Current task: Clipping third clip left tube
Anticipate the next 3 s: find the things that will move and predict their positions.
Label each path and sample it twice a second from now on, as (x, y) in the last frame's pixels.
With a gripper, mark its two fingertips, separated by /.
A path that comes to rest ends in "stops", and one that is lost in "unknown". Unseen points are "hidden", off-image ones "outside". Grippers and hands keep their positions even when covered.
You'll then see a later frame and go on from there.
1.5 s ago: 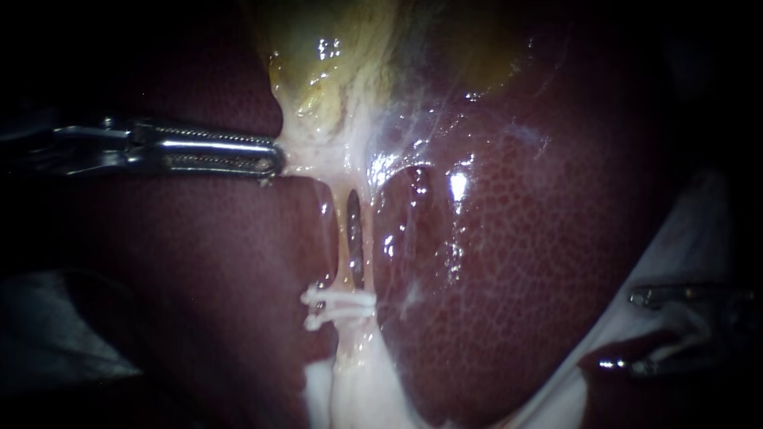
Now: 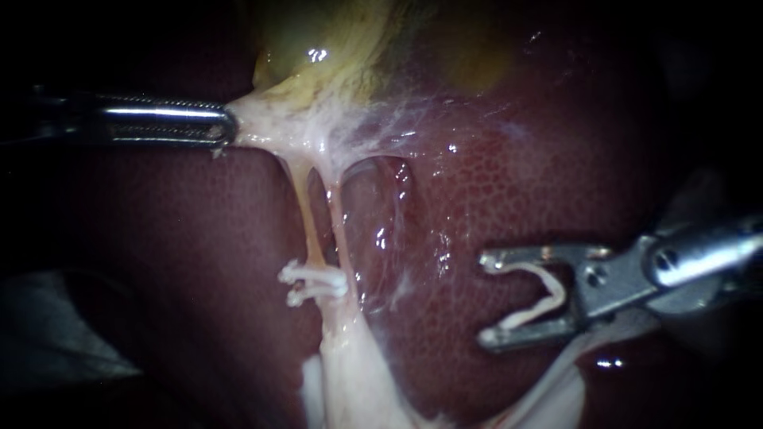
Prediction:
white surgical clip: (526, 296) (452, 268) (377, 241) (355, 233) (342, 231) (318, 232) (312, 225)
right gripper: (483, 260)/(482, 340) (410, 236)/(409, 310) (338, 212)/(336, 281) (317, 206)/(316, 269) (305, 205)/(304, 264) (278, 207)/(279, 264) (268, 203)/(271, 259)

